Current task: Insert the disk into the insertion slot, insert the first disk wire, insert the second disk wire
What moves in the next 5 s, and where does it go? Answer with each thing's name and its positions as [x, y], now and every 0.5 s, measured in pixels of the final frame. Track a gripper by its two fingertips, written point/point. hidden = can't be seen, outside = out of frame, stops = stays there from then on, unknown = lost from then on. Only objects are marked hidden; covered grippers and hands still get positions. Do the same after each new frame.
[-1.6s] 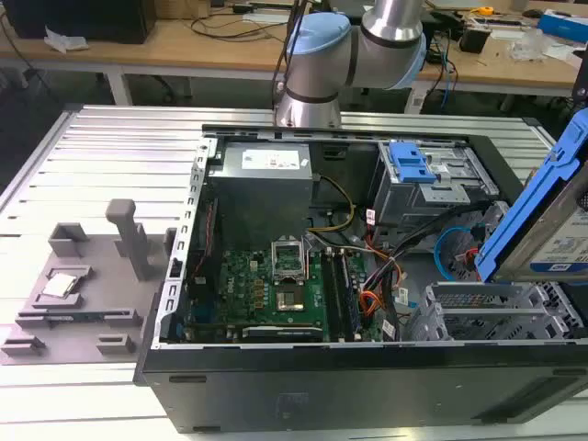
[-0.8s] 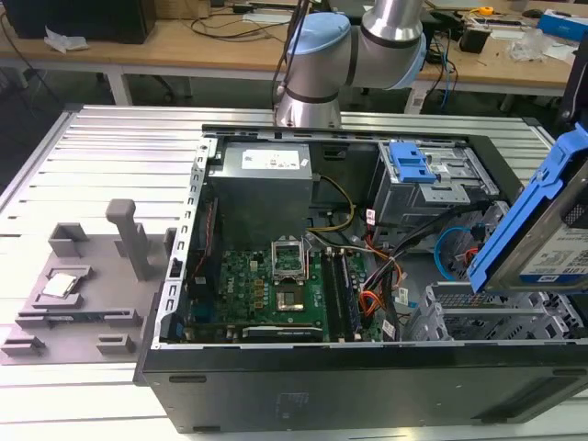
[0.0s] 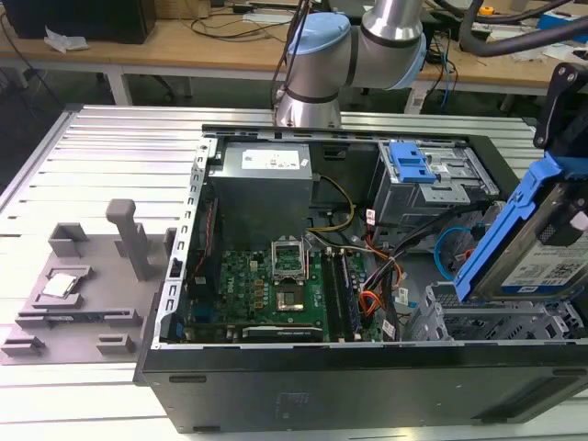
hard disk in blue caddy: [545, 233] [538, 236] [531, 239] [524, 242] [518, 245] [513, 251] [509, 257] [504, 264] [494, 282] [472, 320] [472, 320]
gripper: [537, 215]/[555, 241] [528, 220]/[546, 246] [521, 221]/[537, 246] [514, 222]/[530, 246] [508, 227]/[523, 252] [502, 236]/[516, 260] [496, 244]/[509, 268] [491, 251]/[504, 275] [490, 252]/[503, 276] [489, 249]/[505, 280] [491, 254]/[502, 275]

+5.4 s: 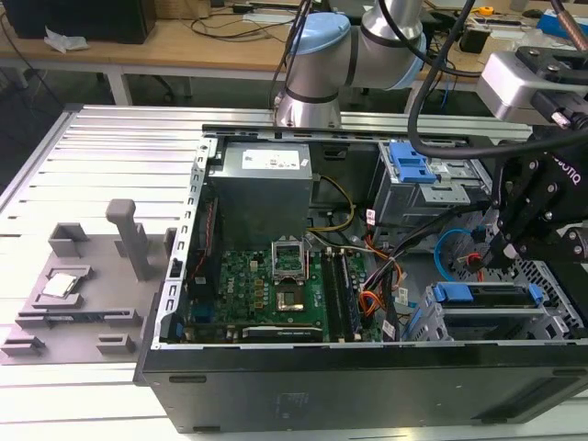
gripper: [496, 264]/[496, 265] [496, 264]/[496, 265] [501, 265]/[501, 265] [522, 262]/[523, 263] [540, 256]/[540, 256] [552, 249]/[552, 250] [537, 251]/[538, 252] [512, 249]/[512, 249] [510, 247]/[512, 251] [499, 247]/[506, 258] [492, 250]/[498, 261]

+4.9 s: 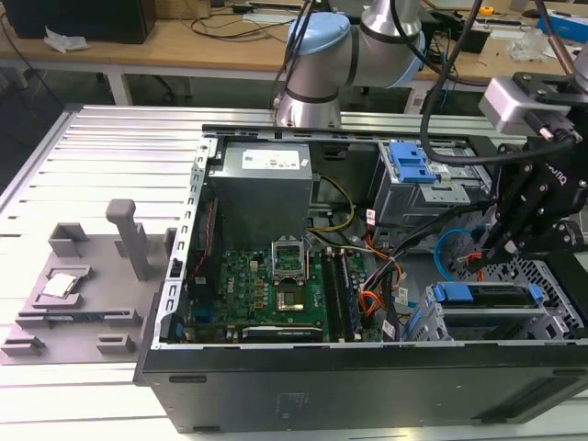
red-orange power wire with black connector: [481, 258] [481, 259] [481, 262] [484, 265] [489, 272] [490, 273] stops
gripper: [493, 249]/[499, 260] [492, 254]/[498, 265] [494, 257]/[500, 268] [501, 271]/[505, 277] [508, 278]/[511, 284] [509, 279]/[512, 285] [508, 278]/[512, 284] [510, 281]/[513, 287] [511, 285]/[514, 291] [509, 285]/[513, 292] [511, 279]/[518, 292]

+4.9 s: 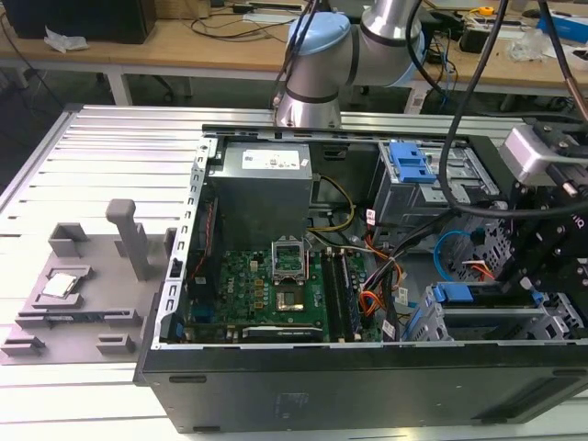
gripper: [509, 281]/[516, 294] [520, 268]/[528, 280] [536, 259]/[537, 260] [540, 255]/[540, 256] [540, 255]/[540, 256] [534, 246]/[546, 263] [514, 229]/[524, 245] [492, 220]/[501, 235] [476, 222]/[485, 237] [474, 226]/[485, 240] [473, 231]/[486, 246]

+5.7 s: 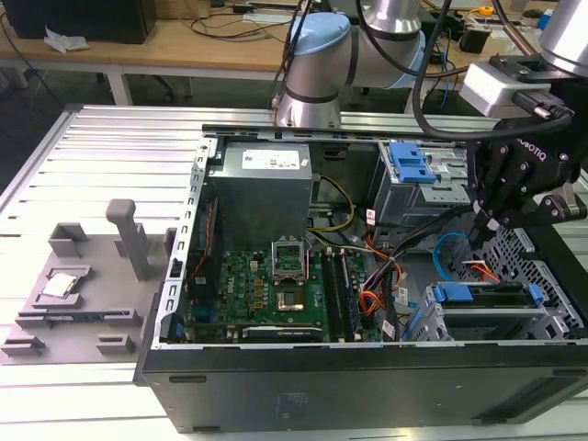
blue SATA data cable: [452, 248] [452, 250] [453, 252] [454, 253] [454, 253] [455, 253] [455, 253] [457, 256] [459, 260] [460, 262] [462, 263]
gripper: [479, 237]/[480, 240] [481, 241]/[481, 242] [485, 249]/[485, 249] [481, 244]/[489, 255] [478, 248]/[487, 258] [479, 248]/[487, 258] [481, 251]/[485, 255] [488, 264]/[492, 269] [489, 271]/[493, 276] [485, 275]/[489, 280] [491, 278]/[495, 283]

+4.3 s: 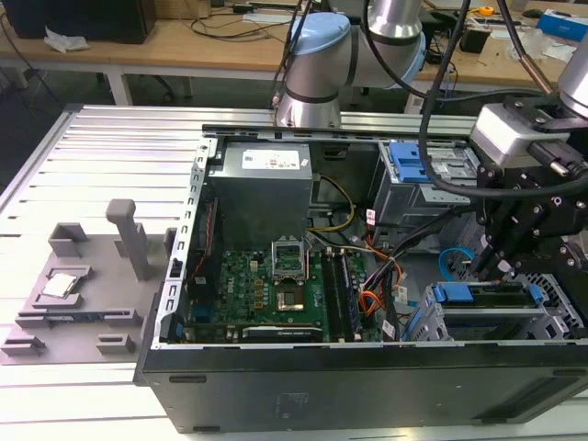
gripper: [486, 273]/[490, 278] [487, 277]/[491, 282] [493, 279]/[496, 283] [493, 281]/[496, 286] [492, 285]/[495, 290] [492, 286]/[495, 292] [493, 285]/[496, 290] [493, 287]/[496, 292] [492, 289]/[495, 294] [494, 281]/[501, 292] [509, 269]/[511, 272]

